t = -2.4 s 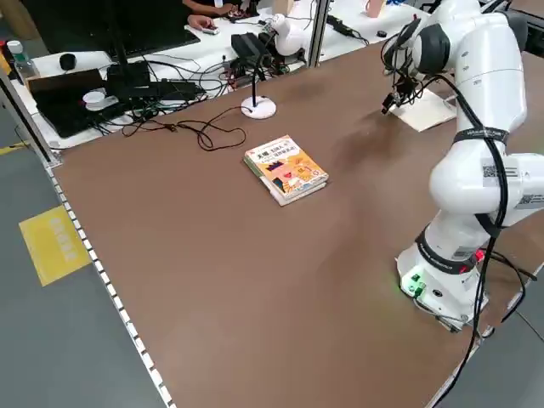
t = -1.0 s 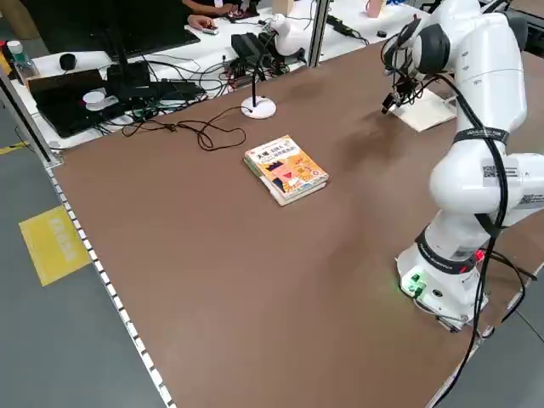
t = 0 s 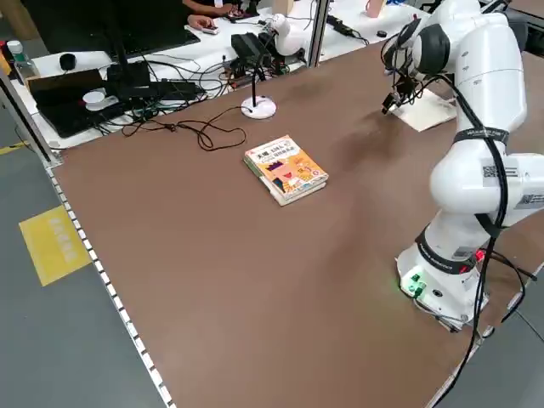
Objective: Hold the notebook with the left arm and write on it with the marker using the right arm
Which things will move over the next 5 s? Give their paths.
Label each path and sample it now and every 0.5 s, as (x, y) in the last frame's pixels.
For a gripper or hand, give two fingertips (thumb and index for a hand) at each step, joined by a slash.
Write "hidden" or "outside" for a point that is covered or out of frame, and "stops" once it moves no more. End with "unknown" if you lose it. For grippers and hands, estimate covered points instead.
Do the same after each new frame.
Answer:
left gripper: (384, 112)/(411, 99) (384, 112)/(411, 99) (384, 112)/(411, 99) (384, 112)/(411, 99) (384, 112)/(411, 99) (384, 112)/(411, 98) (384, 111)/(411, 98) (384, 109)/(411, 95) (382, 99)/(409, 86) (381, 88)/(407, 75) (379, 78)/(405, 65)
right gripper: (462, 94)/(465, 99) (462, 94)/(466, 99) (464, 92)/(467, 96) (466, 89)/(469, 93) (468, 86)/(471, 91) (468, 81)/(471, 85) (468, 75)/(471, 79) (465, 71)/(468, 75) (462, 69)/(463, 73) (459, 68)/(458, 73) (458, 67)/(455, 72)

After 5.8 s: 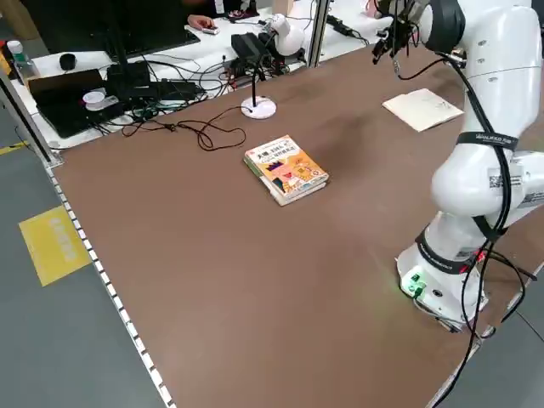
left gripper: (375, 63)/(402, 50) (366, 53)/(392, 43) (358, 43)/(382, 35) (349, 34)/(372, 28) (339, 28)/(364, 24) (328, 23)/(355, 20) (321, 22)/(349, 21) (315, 22)/(344, 25) (315, 20)/(343, 22) (318, 16)/(345, 16) (316, 12)/(344, 9)
right gripper: (458, 65)/(452, 72) (464, 58)/(457, 66) (470, 51)/(462, 61) (476, 44)/(466, 54) (480, 33)/(469, 42) (484, 23)/(471, 31) outside outside outside outside outside
hand on the left: (212, 23)/(211, 28) (212, 23)/(211, 28) (212, 23)/(211, 28) (213, 23)/(211, 28) (213, 23)/(211, 28) (213, 23)/(211, 28) (215, 24)/(212, 28) (216, 24)/(214, 29) (210, 22)/(207, 27) (201, 20)/(197, 24) outside

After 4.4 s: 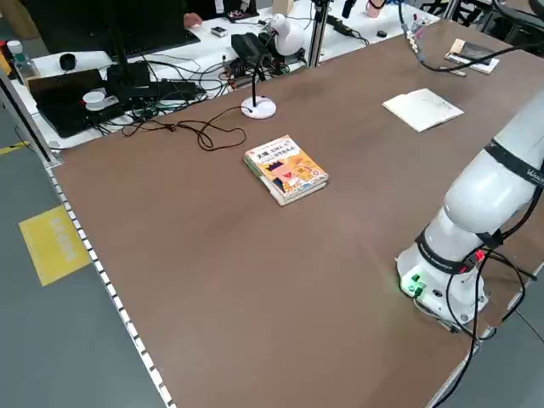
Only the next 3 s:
left gripper: (318, 17)/(345, 17) (317, 13)/(344, 11) (315, 9)/(343, 4) (319, 11)/(347, 6) stops

